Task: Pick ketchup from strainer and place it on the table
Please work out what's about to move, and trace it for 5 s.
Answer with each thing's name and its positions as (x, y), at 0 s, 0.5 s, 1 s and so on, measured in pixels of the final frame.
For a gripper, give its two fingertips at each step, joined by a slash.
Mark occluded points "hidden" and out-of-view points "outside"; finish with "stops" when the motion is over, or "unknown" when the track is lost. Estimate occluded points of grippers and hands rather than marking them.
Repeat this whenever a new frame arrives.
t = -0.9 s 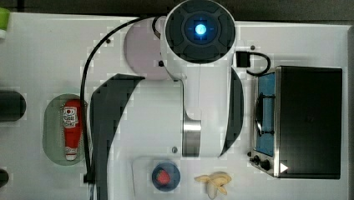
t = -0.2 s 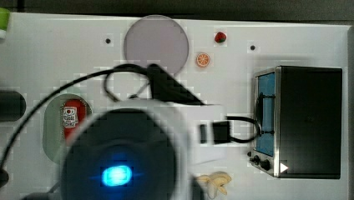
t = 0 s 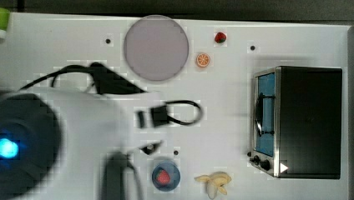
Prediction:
red ketchup bottle: hidden (74, 128) (74, 128) (74, 128) (74, 128) (74, 128) (74, 127) (74, 126) (62, 115) (100, 95) hidden
gripper: (148, 134)/(112, 111) (90, 133)/(57, 124) (66, 140)/(35, 137) (69, 132)/(40, 131) (80, 141)/(54, 140) (85, 138)/(61, 137) (80, 129)/(65, 128) (81, 133)/(65, 132) (61, 121)/(41, 118) (97, 105)/(75, 102) (187, 91)/(168, 84)

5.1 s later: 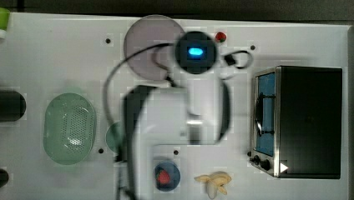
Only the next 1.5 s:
gripper: (204, 95)/(185, 87) (224, 114)/(207, 105) (206, 121)/(190, 114) (204, 125)/(182, 117)

